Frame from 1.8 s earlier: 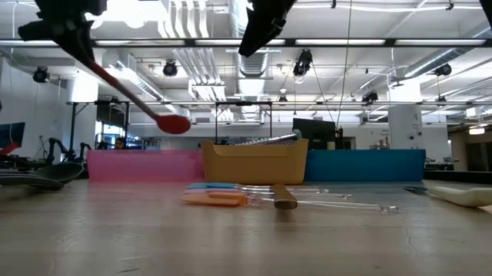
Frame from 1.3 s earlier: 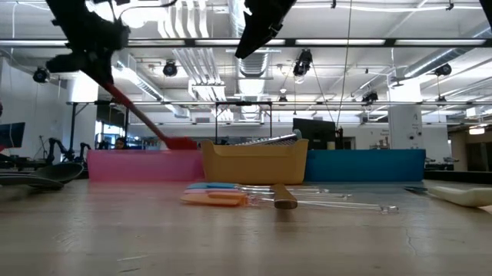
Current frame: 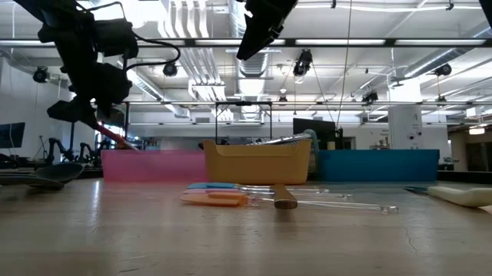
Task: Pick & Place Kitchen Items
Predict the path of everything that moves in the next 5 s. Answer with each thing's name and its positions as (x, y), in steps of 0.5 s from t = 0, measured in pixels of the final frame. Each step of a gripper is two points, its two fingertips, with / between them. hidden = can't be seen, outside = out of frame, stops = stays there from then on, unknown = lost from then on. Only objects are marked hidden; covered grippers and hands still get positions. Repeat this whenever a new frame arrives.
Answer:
red silicone spoon: (133, 149) (124, 150) (116, 151) stops
robot's left gripper: (112, 117)/(101, 128) (133, 106)/(129, 116) (107, 70)/(113, 74) (65, 104)/(65, 110) (120, 113)/(121, 110) (168, 60)/(165, 51) (184, 26)/(179, 15) (187, 25)/(182, 15) (185, 33)/(180, 23) (184, 36)/(179, 28) (184, 36)/(179, 28)
robot's right gripper: (240, 58)/(244, 59) (239, 58)/(245, 59) (240, 58)/(245, 60) (241, 63)/(245, 63) (255, 77)/(257, 77) (294, 75)/(291, 77) (338, 47)/(322, 55) (347, 99)/(318, 92) (318, 107)/(285, 97) (309, 136)/(276, 126) (299, 184)/(267, 170)

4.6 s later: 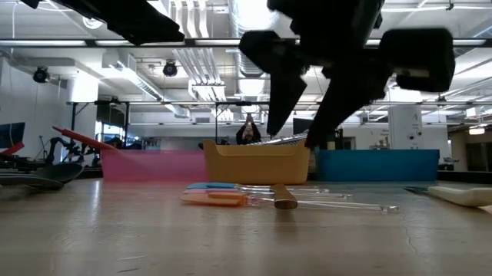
wooden-handled knife: (283, 195) (283, 195) (283, 195) (281, 195) (281, 195) (281, 195) (281, 197) (270, 178) (259, 159) (248, 140) (291, 87)
robot's right gripper: (306, 148)/(274, 137) (289, 176)/(257, 162) (288, 179)/(263, 169) (282, 193)/(263, 187) (295, 155)/(267, 151) (295, 174)/(268, 169) (295, 198)/(273, 193) (294, 210)/(279, 206) (289, 208)/(286, 207) (285, 141)/(283, 141) (300, 64)/(299, 64)

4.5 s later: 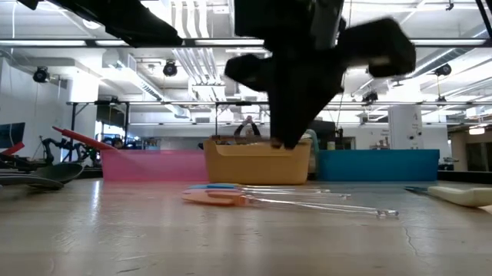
wooden-handled knife: (248, 140) (291, 87) (335, 34) (337, 41) (339, 52) (333, 51) (321, 33) (322, 12) stops
robot's left gripper: (182, 41)/(177, 33) (182, 41)/(177, 33) (185, 32)/(180, 25) outside (191, 7)/(194, 10) (202, 11)/(205, 11) outside (252, 5)/outside (297, 11)/(299, 2) (317, 15)/(321, 7) (323, 16)/(326, 10)
robot's right gripper: (285, 141)/(283, 141) (300, 64)/(299, 64) (319, 18)/(318, 18) (327, 41)/(328, 40) (326, 49)/(326, 49) (323, 55)/(323, 55) (307, 13)/(308, 14) outside outside stops

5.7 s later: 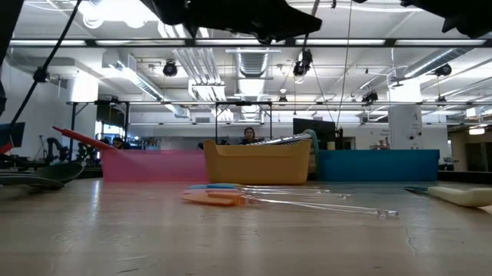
wooden-handled knife: (313, 15) (260, 4) (250, 48) (253, 59) (252, 54) (251, 53) (255, 61) (287, 84) (339, 95) (365, 116) (370, 141)
robot's left gripper: (312, 22)/(312, 20) (244, 22)/(243, 19) (208, 67)/(206, 65) (206, 75)/(203, 73) (206, 66)/(203, 63) (206, 66)/(203, 64) (210, 69)/(203, 61) (200, 49)/(195, 45) (213, 33)/(215, 27) (212, 43)/(216, 38) (212, 43)/(216, 38)
robot's right gripper: outside outside (315, 8)/(311, 16) (293, 49)/(289, 53) (279, 52)/(278, 56) (282, 61)/(282, 62) (283, 63)/(283, 63) (329, 95)/(328, 95) (376, 93)/(376, 92) (394, 114)/(394, 113) (398, 138)/(398, 137)

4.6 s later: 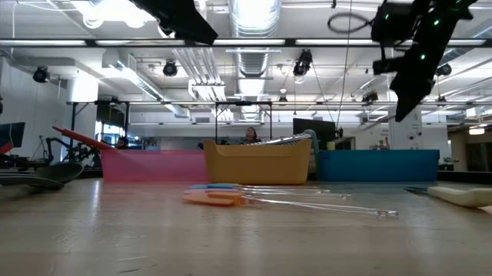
wooden-handled knife: (369, 121) (370, 146) (370, 160) (371, 171) hidden hidden hidden hidden hidden hidden hidden
robot's left gripper: (212, 42)/(216, 37) (212, 43)/(215, 38) (212, 43)/(215, 38) (212, 43)/(215, 38) (212, 43)/(215, 38) (212, 45)/(215, 40) (212, 45)/(215, 40) (212, 45)/(215, 40) (214, 41)/(219, 34) (214, 42)/(218, 28) (206, 33)/(192, 21)
robot's right gripper: (399, 122)/(400, 122) (395, 139)/(395, 138) (397, 151)/(397, 151) (409, 173)/(409, 173) (405, 167)/(405, 166) (383, 122)/(387, 122) (347, 52)/(347, 55) (347, 30)/(347, 31) (352, 24)/(352, 24) (351, 32)/(351, 32) (351, 32)/(351, 32)

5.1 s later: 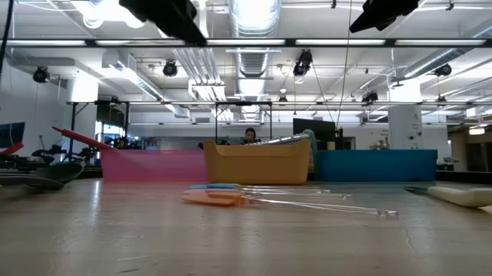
blue spatula with clear handle: (250, 188) (250, 188) (250, 188) (250, 188) (250, 188) (250, 188) (255, 187) (260, 187) stops
robot's left gripper: (205, 47)/(190, 36) (221, 101)/(197, 103) (222, 132)/(199, 135) (221, 160)/(193, 167) (227, 165)/(197, 176) (223, 187)/(191, 199) (214, 191)/(200, 196) (208, 193)/(208, 193) (221, 176)/(203, 183) (229, 167)/(205, 174) (229, 168)/(211, 172)

